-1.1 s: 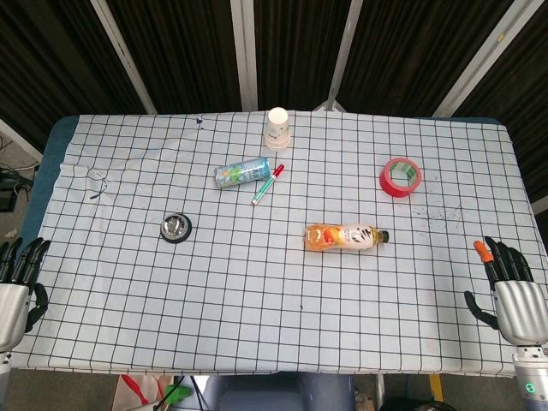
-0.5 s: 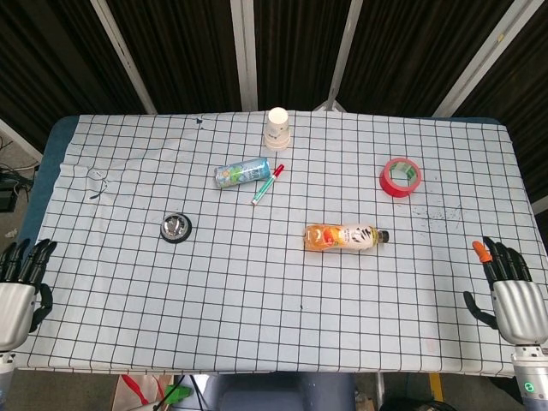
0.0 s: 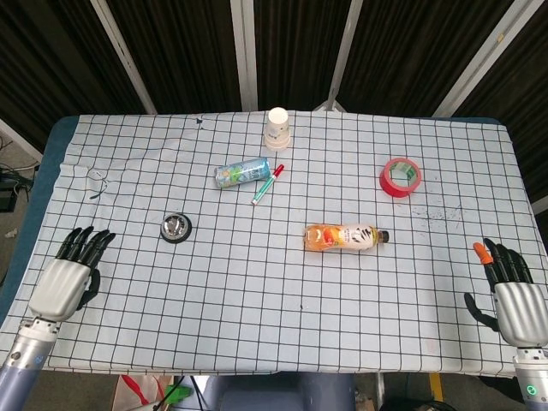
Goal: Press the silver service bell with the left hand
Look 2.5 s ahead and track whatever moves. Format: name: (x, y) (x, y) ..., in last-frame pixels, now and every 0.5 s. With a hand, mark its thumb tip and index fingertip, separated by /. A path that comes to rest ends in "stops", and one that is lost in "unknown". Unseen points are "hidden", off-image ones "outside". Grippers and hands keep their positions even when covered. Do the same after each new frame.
left robot hand: (79, 308)/(114, 234) (130, 272)/(164, 209) (160, 260)/(192, 205) (169, 259)/(197, 207) (167, 260)/(195, 206) (151, 261)/(181, 194)

